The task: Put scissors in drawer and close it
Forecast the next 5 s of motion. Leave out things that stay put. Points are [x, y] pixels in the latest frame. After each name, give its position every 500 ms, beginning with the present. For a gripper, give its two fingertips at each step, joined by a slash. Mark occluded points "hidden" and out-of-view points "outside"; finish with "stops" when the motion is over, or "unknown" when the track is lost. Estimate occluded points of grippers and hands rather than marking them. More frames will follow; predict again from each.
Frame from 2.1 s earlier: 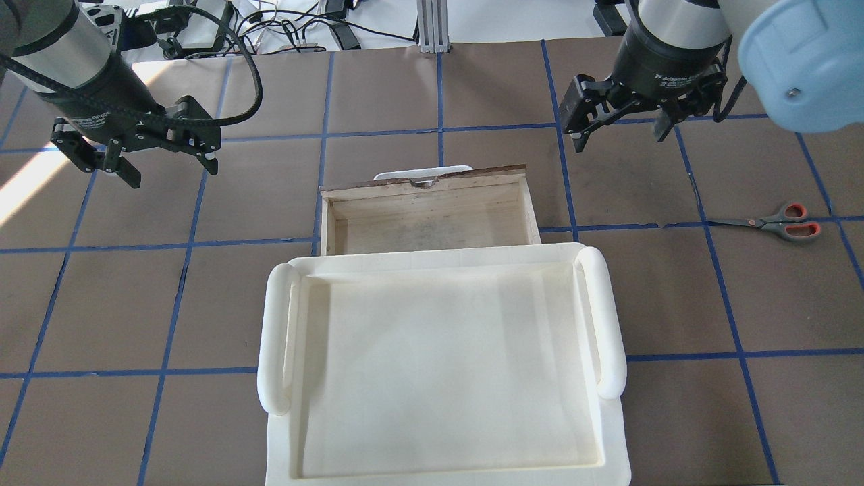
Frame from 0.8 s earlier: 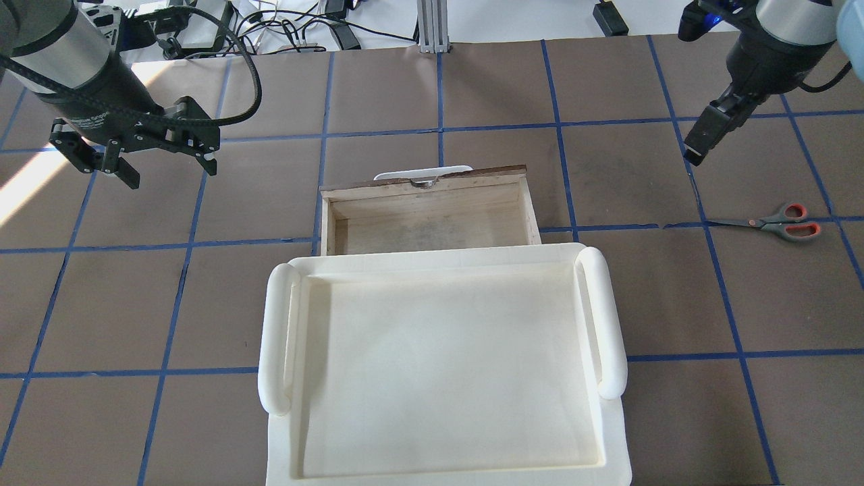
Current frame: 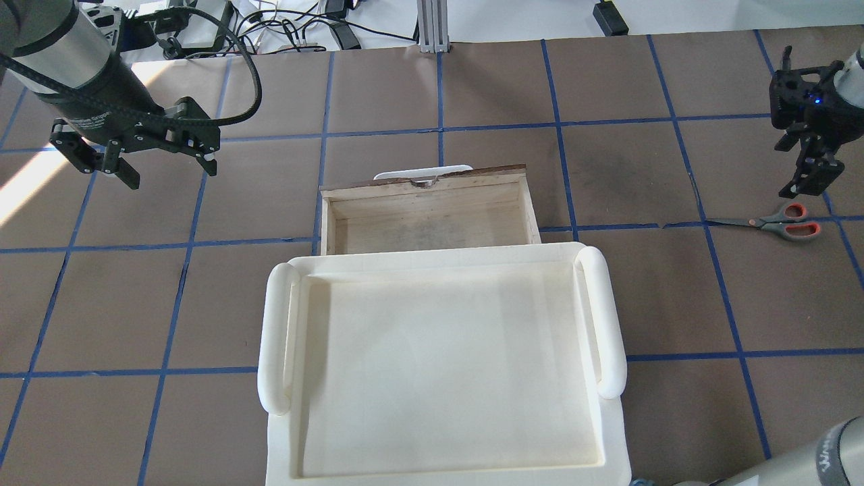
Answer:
grey and orange scissors: [772, 223] [772, 223] [772, 223] [772, 223] [772, 223] [772, 223] [774, 222] [783, 212] [795, 177] [739, 137] [627, 124]
right gripper: [788, 197]/[797, 181] [797, 236]/[797, 208] [784, 243]/[783, 211] [782, 246]/[780, 212] [780, 246]/[779, 214] [779, 238]/[778, 220] [781, 237]/[779, 218] [789, 226]/[788, 208] [800, 190]/[798, 173] [741, 152]/[739, 134] [621, 143]/[622, 124]

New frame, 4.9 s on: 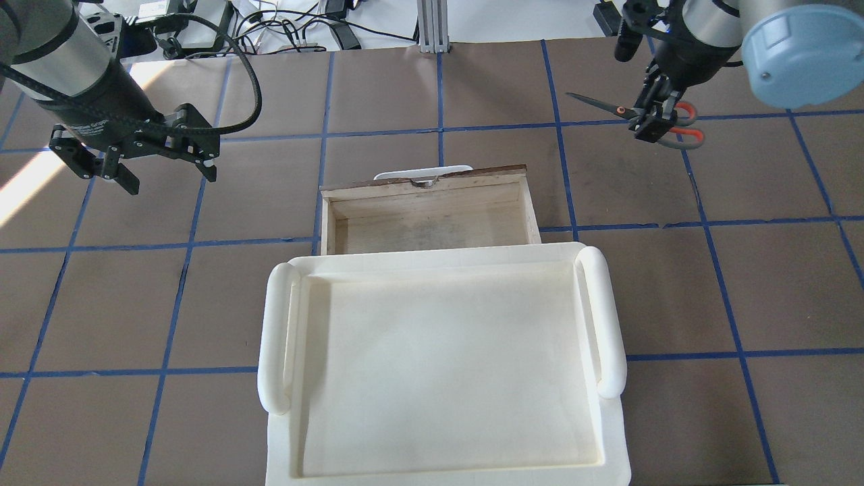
grey and orange scissors: [647, 119] [519, 156] [446, 196] [430, 221] [424, 234] [424, 242] stops
left gripper: [135, 193]/[213, 181] [135, 193]/[213, 181] [135, 193]/[213, 181] [135, 193]/[213, 181] [134, 193]/[213, 180] [134, 193]/[212, 180] [134, 193]/[213, 180] [134, 193]/[213, 181] [133, 183]/[210, 170] [132, 173]/[208, 160] [173, 144]/[242, 133]
right gripper: [643, 136]/[643, 119] [508, 182]/[512, 158] [441, 226]/[443, 200] [422, 244]/[425, 221] [417, 253]/[419, 232] [418, 257]/[420, 238] [417, 259]/[419, 238] [420, 258]/[422, 232] [438, 232]/[441, 207] [457, 206]/[461, 182] [526, 171]/[543, 145]

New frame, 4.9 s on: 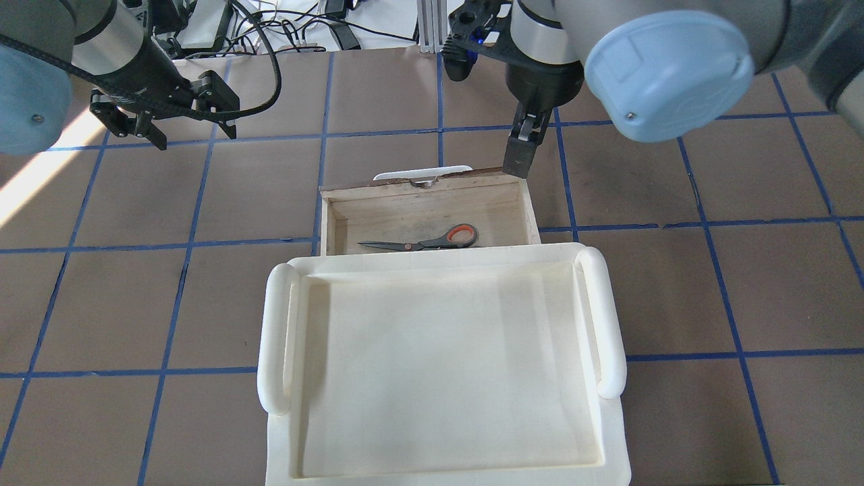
wooden drawer with white handle: [429, 224] [429, 224] [429, 224] [429, 224] [429, 224] [429, 224] [429, 227] [430, 237] [431, 248] [433, 260] [435, 272]
left gripper: [163, 149]/[234, 136] [232, 120]/[296, 112] [299, 125]/[356, 116] [346, 149]/[400, 140] [374, 167]/[427, 158] [374, 176]/[429, 167] [371, 182]/[428, 172] [368, 193]/[427, 182] [366, 204]/[425, 191] [370, 216]/[429, 203] [373, 229]/[434, 217]
right gripper: [514, 175]/[524, 151] [597, 145]/[660, 110] [622, 139]/[703, 120] [618, 131]/[701, 122] [619, 127]/[704, 123] [624, 130]/[711, 124] [624, 133]/[712, 128] [626, 138]/[714, 132] [627, 142]/[716, 137] stops

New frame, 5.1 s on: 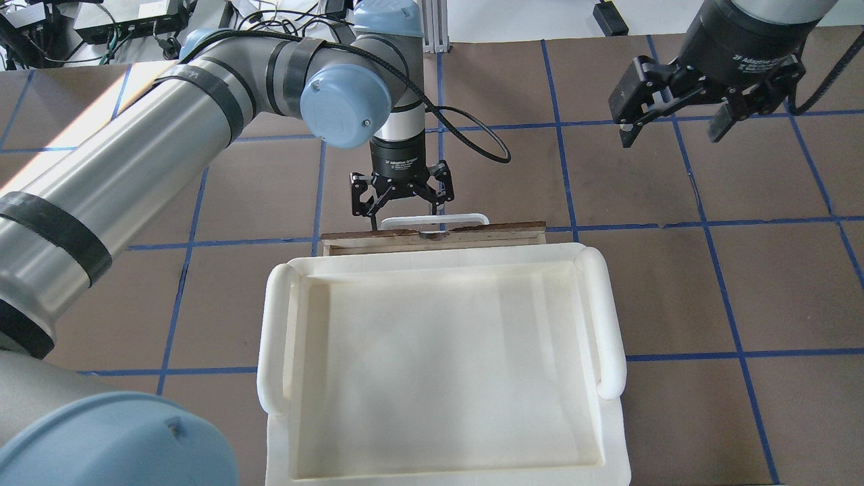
wooden drawer with white handle: [435, 274] [437, 285] [437, 291] [436, 296] [436, 296] [435, 301] hidden hidden hidden hidden hidden
left gripper: [374, 231]/[435, 219] [377, 243]/[438, 231] [376, 249]/[437, 237] [374, 252]/[435, 240] [373, 252]/[434, 241] [368, 257]/[432, 247] [366, 262]/[431, 254] [366, 261]/[430, 252] [361, 240]/[422, 230] [303, 170]/[366, 157] [248, 113]/[315, 97]

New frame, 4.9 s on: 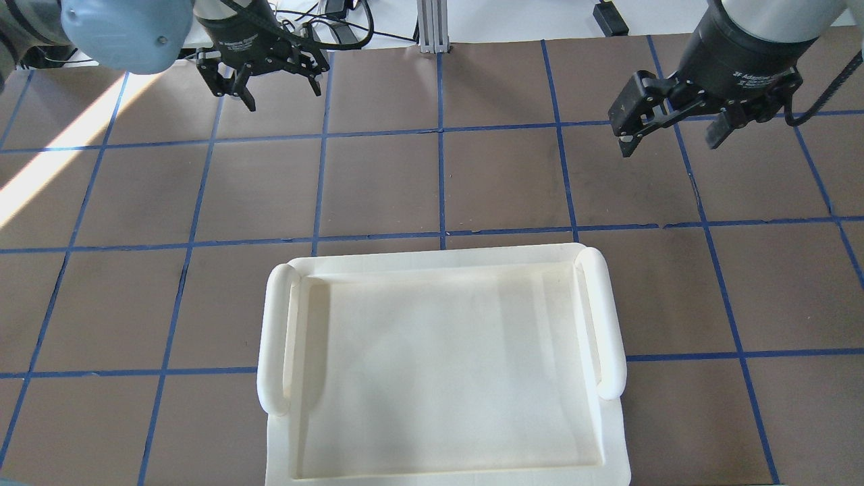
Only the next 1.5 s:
left gripper: [252, 111]/[319, 94] [221, 126]/[291, 111] [189, 142]/[262, 127] [166, 154]/[242, 139]

